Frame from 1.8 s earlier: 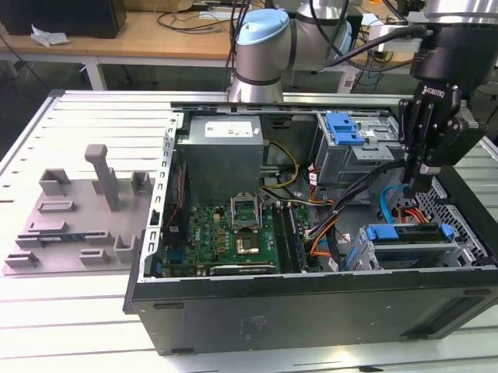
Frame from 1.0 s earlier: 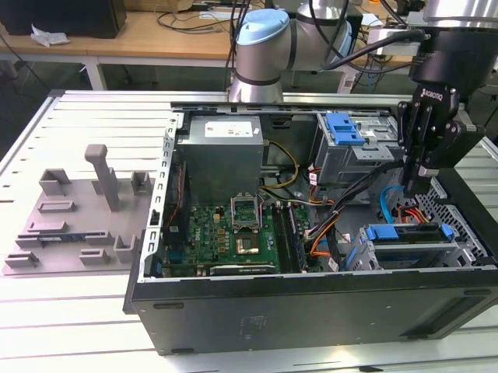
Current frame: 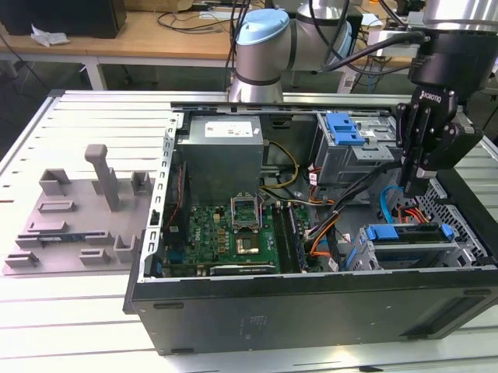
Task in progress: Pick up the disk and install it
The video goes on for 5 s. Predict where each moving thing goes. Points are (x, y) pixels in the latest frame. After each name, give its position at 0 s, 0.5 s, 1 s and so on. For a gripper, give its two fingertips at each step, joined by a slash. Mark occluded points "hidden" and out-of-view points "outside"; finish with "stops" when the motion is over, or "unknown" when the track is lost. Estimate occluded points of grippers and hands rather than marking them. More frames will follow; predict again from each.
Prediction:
gripper: (406, 185)/(413, 193) (407, 187)/(411, 192) (407, 189)/(409, 191) (410, 190)/(412, 192) (410, 192)/(412, 195) (411, 199)/(413, 202) (412, 202)/(414, 206) stops

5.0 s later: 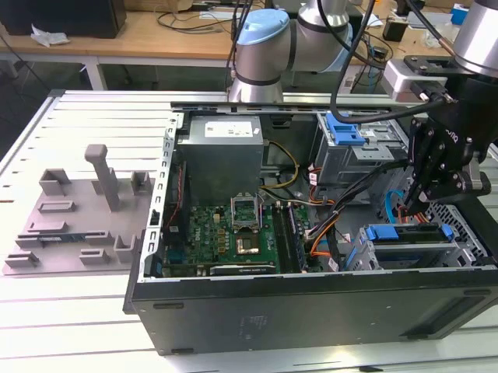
gripper: (412, 204)/(414, 207) (413, 205)/(414, 209) (413, 208)/(414, 212) (413, 208)/(414, 212) (412, 207)/(413, 211) (412, 208)/(414, 212) (412, 210)/(414, 214) (412, 212)/(414, 215) stops

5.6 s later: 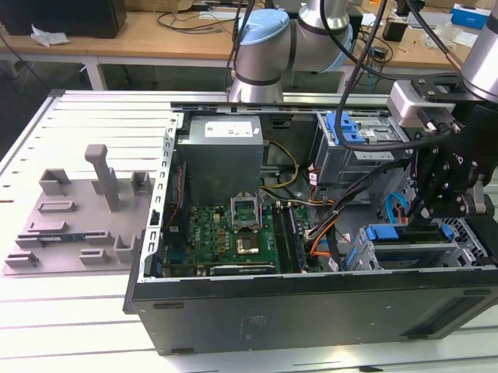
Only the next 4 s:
gripper: (413, 217)/(415, 220) (413, 218)/(415, 222) (412, 219)/(414, 223) (411, 222)/(412, 226) (413, 210)/(418, 223) (420, 193)/(426, 205) (425, 188)/(426, 191) stops

